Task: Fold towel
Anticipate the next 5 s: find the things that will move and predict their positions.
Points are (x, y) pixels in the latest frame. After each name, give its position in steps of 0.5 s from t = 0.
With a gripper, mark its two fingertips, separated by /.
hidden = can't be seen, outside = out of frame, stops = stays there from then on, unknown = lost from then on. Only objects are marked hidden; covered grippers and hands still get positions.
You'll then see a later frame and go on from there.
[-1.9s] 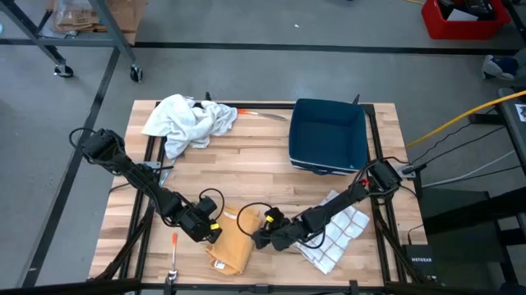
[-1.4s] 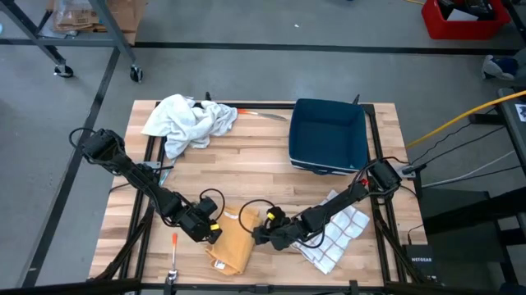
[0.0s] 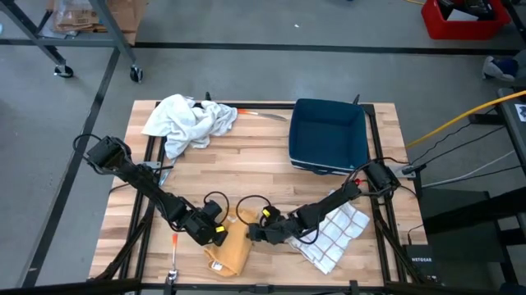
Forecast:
orange towel: (231, 241) (231, 242) (235, 244) (247, 241) (261, 235) (283, 243) (299, 238) (307, 236) (312, 235) (317, 234) (318, 232)
robot's left gripper: (221, 228)/(228, 234) (226, 232)/(228, 234) (236, 237)/(237, 238) (245, 235)/(245, 235) (262, 224)/(262, 224) (284, 236)/(284, 237) (300, 229)/(300, 230) (306, 220)/(306, 221) (313, 223)/(313, 225) (315, 217)/(314, 223) (316, 206)/(317, 213)
robot's right gripper: (247, 234)/(253, 234) (246, 233)/(247, 233) (239, 233)/(240, 233) (256, 227)/(256, 227) (278, 231)/(278, 231) (297, 242)/(297, 242) (314, 235)/(314, 235) (328, 230)/(329, 230) (336, 232)/(337, 232) (335, 236)/(342, 234) (340, 241)/(349, 239)

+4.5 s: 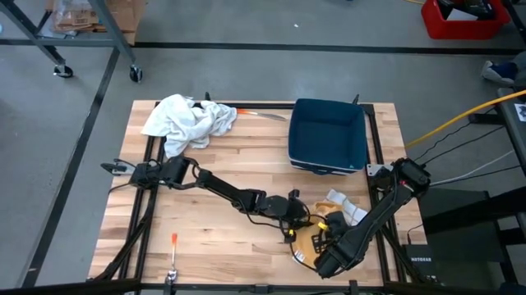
robot's left gripper: (315, 217)/(314, 223) (316, 206)/(317, 213) (319, 212)/(319, 220) (309, 233)/(307, 240) (298, 235)/(296, 242) (300, 235)/(298, 243) (302, 239)/(300, 248) (296, 247)/(293, 255) (299, 246)/(296, 254) (288, 206)/(287, 215) (226, 158)/(229, 166)
robot's right gripper: (335, 236)/(342, 234) (340, 241)/(349, 239) (336, 244)/(346, 242) (330, 231)/(339, 229) (326, 233)/(334, 231) (327, 232)/(336, 230) (322, 231)/(331, 229) (309, 238)/(318, 236) (305, 239)/(314, 236) (307, 221)/(315, 217) (307, 220)/(315, 215)

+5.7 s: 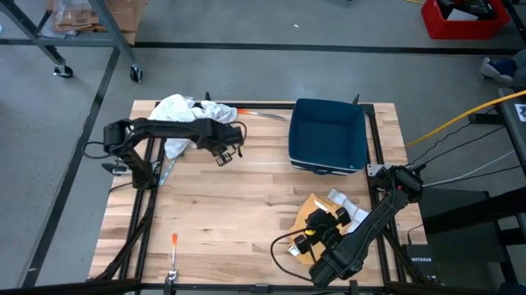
plain white towel: (187, 123) (187, 123) (187, 123) (187, 123) (190, 125) (196, 129) (201, 135) (203, 140) (207, 145) (210, 151) (211, 153)
utensil with light blue handle: (170, 168) (170, 168) (170, 168) (170, 168) (172, 170) (177, 174) stops
robot's left gripper: (215, 139)/(218, 146) (199, 145)/(202, 151) (207, 139)/(210, 145) (203, 139)/(206, 143) (212, 146)/(212, 146) (235, 139)/(235, 139) (246, 119)/(246, 119) (249, 116)/(249, 116) (248, 138)/(248, 138) (242, 148)/(242, 148) (236, 146)/(236, 146)
robot's right gripper: (306, 219)/(314, 214) (306, 219)/(314, 214) (305, 220)/(313, 215) (304, 221)/(312, 216) (304, 222)/(312, 217) (304, 222)/(312, 216) (302, 220)/(310, 215) (289, 208)/(297, 202) (276, 195)/(285, 191) (257, 202)/(264, 195) (247, 210)/(253, 202)

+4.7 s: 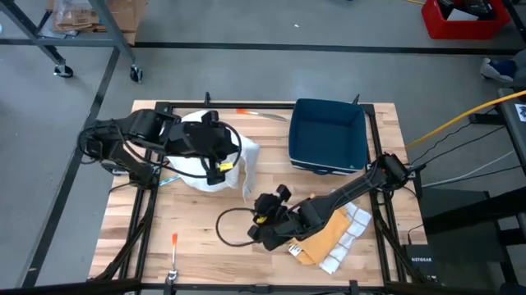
robot's left gripper: (239, 148)/(239, 148) (235, 145)/(235, 145) (235, 145)/(235, 145) (234, 145)/(234, 145) (231, 146)/(231, 146) (227, 145)/(227, 145) stops
robot's right gripper: (250, 209)/(256, 201) (242, 212)/(248, 204) (234, 209)/(241, 202) (234, 198)/(242, 192) (237, 190)/(241, 186) (241, 189)/(242, 189) (241, 194)/(242, 193) (233, 210)/(234, 208) (227, 201)/(236, 193) (220, 195)/(230, 188) (223, 187)/(231, 182)

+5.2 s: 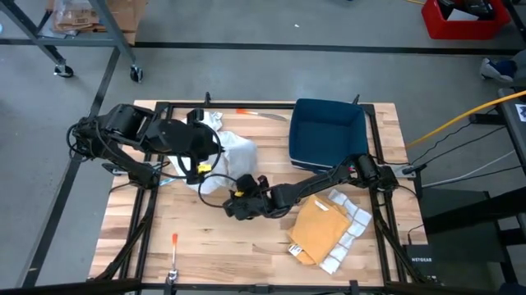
robot's left gripper: (223, 149)/(223, 149) (214, 151)/(214, 151) (210, 151)/(210, 151) (212, 159)/(212, 159) (214, 160)/(214, 160) (213, 165)/(213, 165) (214, 165)/(214, 165) (212, 170)/(212, 170) (210, 175)/(210, 175) stops
robot's right gripper: (229, 189)/(236, 185) (230, 209)/(235, 204) (213, 203)/(219, 197) (215, 177)/(223, 171) (216, 165)/(225, 160) (216, 165)/(225, 160) (215, 169)/(223, 163) (222, 168)/(231, 163) (224, 179)/(232, 174) (228, 187)/(235, 182) (235, 199)/(241, 192)

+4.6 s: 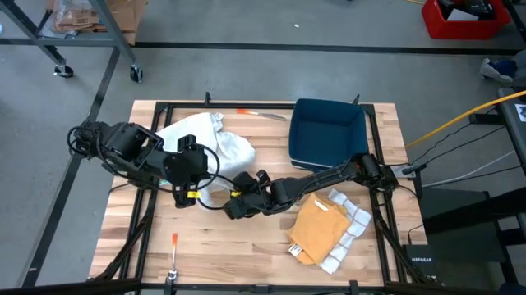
plain white towel: (206, 156) (206, 156) (206, 156) (206, 156) (205, 157) (208, 157) (210, 159) (214, 168) stops
robot's left gripper: (210, 176)/(210, 176) (210, 176)/(210, 176) (210, 176)/(210, 176) (210, 175)/(210, 175) (203, 170)/(203, 170) (201, 168)/(201, 168) (210, 173)/(210, 178) (235, 194)/(236, 203) (251, 176)/(253, 184) (258, 174)/(260, 182) (253, 192)/(254, 200)
robot's right gripper: (230, 190)/(237, 184) (235, 200)/(241, 194) (235, 209)/(240, 203) (237, 206)/(238, 206) (249, 186)/(249, 186) (263, 156)/(263, 156) (266, 154)/(266, 154) (268, 161)/(268, 161) (269, 167)/(269, 167) (269, 168)/(269, 168) (272, 170)/(272, 170)

